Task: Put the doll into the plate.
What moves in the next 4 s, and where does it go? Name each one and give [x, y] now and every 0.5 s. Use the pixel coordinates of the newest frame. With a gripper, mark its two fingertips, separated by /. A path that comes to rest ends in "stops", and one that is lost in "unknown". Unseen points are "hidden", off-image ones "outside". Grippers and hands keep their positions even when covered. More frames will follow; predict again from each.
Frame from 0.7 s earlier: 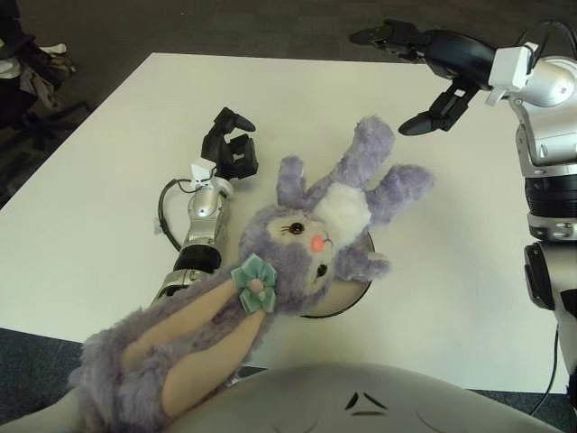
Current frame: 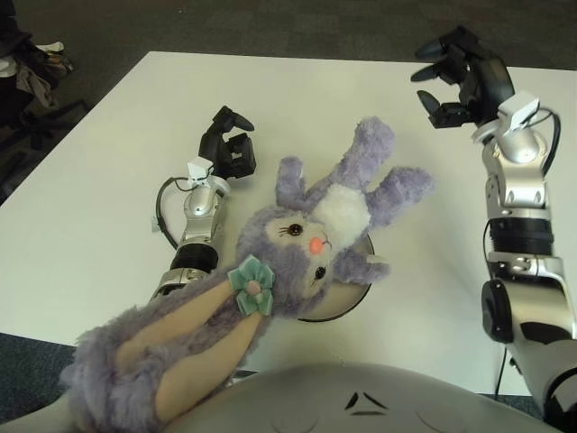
left gripper: [245, 133]/[253, 128] [238, 135]/[246, 130] stops
right gripper: [418, 91]/[416, 55] [421, 115]/[421, 94] [421, 134]/[418, 131] [417, 146]/[408, 153] [411, 156]/[402, 160] [408, 158]/[398, 162] [409, 158]/[399, 163] [412, 156]/[402, 164] [414, 155]/[404, 164]

